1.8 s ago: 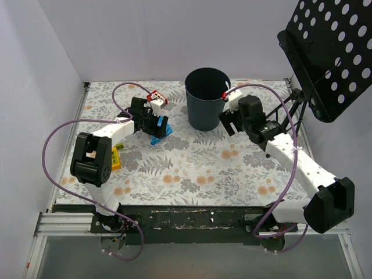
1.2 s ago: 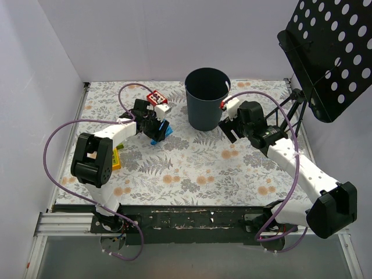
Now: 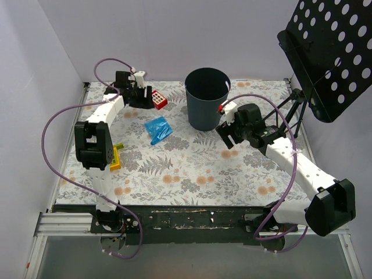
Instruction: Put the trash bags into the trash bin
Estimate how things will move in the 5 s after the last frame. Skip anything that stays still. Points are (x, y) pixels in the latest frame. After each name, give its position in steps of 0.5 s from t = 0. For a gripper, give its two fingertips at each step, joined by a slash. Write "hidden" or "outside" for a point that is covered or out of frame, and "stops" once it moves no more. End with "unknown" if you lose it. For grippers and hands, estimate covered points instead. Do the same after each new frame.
long blue trash bag: (159, 130) (159, 130) (160, 133) (161, 136) (180, 144) (184, 145) (182, 144) (181, 144) (181, 145) (182, 141) (184, 142)
small blue trash bag roll: (162, 137) (162, 137) (165, 139) (166, 139) (183, 148) (187, 152) (186, 153) (187, 153) (188, 153) (194, 146) (196, 146)
dark grey trash bin: (207, 98) (207, 98) (207, 98) (207, 98) (207, 98) (207, 98) (207, 98) (205, 94) (203, 91) (203, 95) (203, 95)
robot's left gripper: (145, 106)/(156, 108) (148, 122)/(156, 123) (154, 133)/(161, 133) (158, 138)/(164, 138) (185, 150)/(186, 150) (173, 139)/(174, 139) (170, 139)/(177, 139) (171, 142)/(172, 142) (167, 153)/(168, 153) (163, 145)/(173, 148) (174, 141)/(177, 147)
robot's right gripper: (223, 140)/(237, 128) (220, 140)/(233, 128) (219, 142)/(232, 131) (221, 147)/(233, 135) (222, 149)/(234, 137) (218, 155)/(229, 145) (197, 153)/(210, 146) (187, 151)/(200, 148) (185, 147)/(193, 145) (186, 143)/(188, 141) (188, 140)/(189, 138)

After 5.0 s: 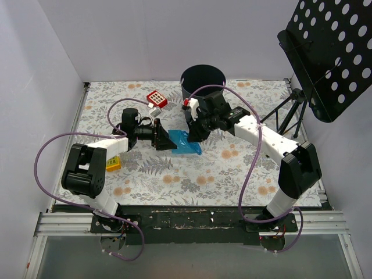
long blue trash bag: (184, 142) (184, 144) (177, 143) (171, 141) (155, 153) (151, 139) (147, 142) (137, 147) (134, 153) (141, 162) (169, 164)
small blue trash bag roll: (196, 146) (195, 149) (191, 151) (188, 154) (182, 156) (172, 157) (171, 159) (163, 158) (160, 157) (169, 155) (202, 156)
robot's left gripper: (175, 141)/(178, 147) (180, 148)/(180, 148) (178, 149)/(178, 149) (161, 134)/(162, 135) (125, 150)/(126, 151) (127, 131)/(128, 132) (119, 124)/(120, 125) (80, 123)/(82, 125) (80, 134)/(81, 136) (90, 153)/(91, 154) (144, 162)/(145, 163)
robot's right gripper: (188, 140)/(189, 138) (189, 143)/(192, 139) (202, 147)/(213, 141) (199, 145)/(210, 140) (188, 150)/(199, 145) (189, 149)/(199, 144) (189, 146)/(202, 141) (180, 150)/(192, 144) (159, 156)/(169, 151) (166, 152)/(167, 151) (208, 151)/(208, 151)

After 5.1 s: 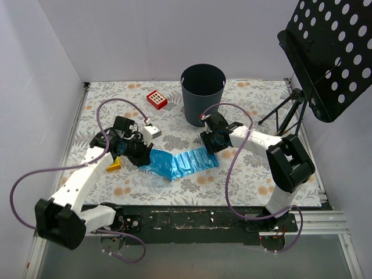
long blue trash bag: (178, 163) (169, 141) (158, 150) (157, 166) (156, 167) (157, 170) (168, 159) (171, 160) (174, 160) (176, 159) (178, 159)
small blue trash bag roll: (212, 156) (203, 158) (201, 158) (199, 159) (199, 159) (200, 159) (202, 138) (207, 139) (210, 137) (213, 137) (217, 138)
robot's left gripper: (149, 162)/(150, 163) (142, 124)/(143, 125) (113, 143)/(115, 145) (100, 161)/(102, 163) (100, 163)/(102, 165) (119, 152)/(135, 170) (162, 148)/(171, 166) (185, 138)/(190, 152) (194, 141)/(197, 147) (200, 137)/(204, 144) (204, 144)/(204, 145)
robot's right gripper: (209, 153)/(216, 150) (210, 153)/(219, 149) (204, 146)/(213, 143) (195, 150)/(203, 147) (195, 152)/(204, 148) (194, 152)/(194, 152) (194, 131)/(194, 131) (198, 132)/(198, 132) (201, 130)/(201, 130) (204, 132)/(204, 132) (211, 130)/(211, 130)

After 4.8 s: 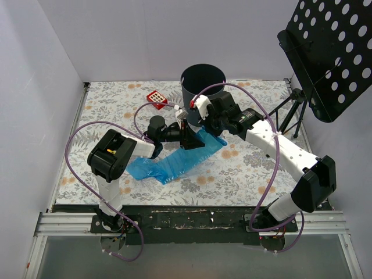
long blue trash bag: (177, 159) (180, 159) (180, 160) (182, 162) (184, 164) (186, 166) (187, 166) (186, 167) (184, 166) (181, 167) (178, 167)
small blue trash bag roll: (216, 137) (219, 141) (220, 144) (222, 149) (223, 155) (224, 161) (220, 163) (220, 164) (218, 166) (213, 167) (208, 169)
robot's left gripper: (204, 141)/(205, 144) (204, 144)/(205, 146) (206, 146)/(206, 146) (209, 151)/(209, 152) (210, 154)/(211, 155) (211, 154)/(211, 155) (210, 156)/(211, 157) (206, 158)/(207, 159) (200, 155)/(201, 156) (198, 154)/(199, 154) (191, 154)/(192, 154)
robot's right gripper: (207, 129)/(207, 129) (211, 133)/(211, 133) (212, 135)/(212, 135) (215, 140)/(215, 140) (220, 150)/(220, 150) (223, 153)/(223, 153) (221, 150)/(230, 147) (209, 159)/(214, 150) (202, 160)/(206, 151) (200, 158)/(203, 154) (201, 161)/(201, 161)

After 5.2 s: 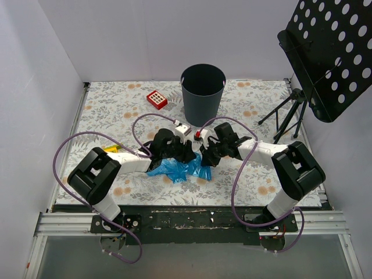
long blue trash bag: (177, 167) (174, 167) (174, 168) (173, 168) (173, 167) (169, 164) (167, 164) (167, 165) (167, 166) (169, 164) (178, 163)
small blue trash bag roll: (206, 170) (207, 170) (208, 170) (206, 171) (208, 170) (206, 168) (203, 167) (207, 163) (223, 145) (240, 118) (237, 115)
robot's left gripper: (191, 153)/(196, 156) (200, 156)/(203, 160) (202, 161)/(202, 162) (201, 158)/(201, 159) (199, 152)/(200, 153) (185, 144)/(186, 145) (185, 148)/(186, 149) (183, 150)/(184, 150) (180, 155)/(181, 156) (185, 146)/(186, 147) (175, 129)/(184, 137)
robot's right gripper: (201, 164)/(201, 164) (204, 165)/(204, 165) (205, 164)/(205, 164) (203, 165)/(203, 165) (198, 166)/(198, 166) (214, 162)/(214, 162) (203, 159)/(208, 145) (202, 168)/(207, 161) (229, 144)/(229, 144) (241, 115)/(247, 112) (241, 126)/(254, 121)

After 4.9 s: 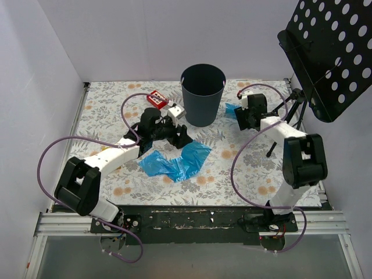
long blue trash bag: (177, 163) (182, 164) (185, 165) (186, 164) (189, 156) (192, 152) (197, 159) (199, 162) (197, 159) (197, 138) (201, 125)
robot's left gripper: (183, 131)/(192, 140) (151, 151)/(160, 155) (146, 159)/(151, 162) (154, 156)/(155, 157) (164, 133)/(164, 134) (168, 121)/(168, 123) (170, 122)/(170, 123) (155, 124)/(156, 126) (133, 122)/(149, 119) (158, 118)/(164, 120) (179, 93)/(185, 103)
robot's right gripper: (242, 125)/(254, 121) (240, 138)/(253, 133) (241, 138)/(253, 133) (226, 137)/(235, 130) (191, 122)/(197, 112) (178, 103)/(184, 93) (174, 116)/(179, 106) (184, 140)/(191, 130) (175, 147)/(177, 146) (187, 103)/(187, 103) (189, 97)/(189, 97)

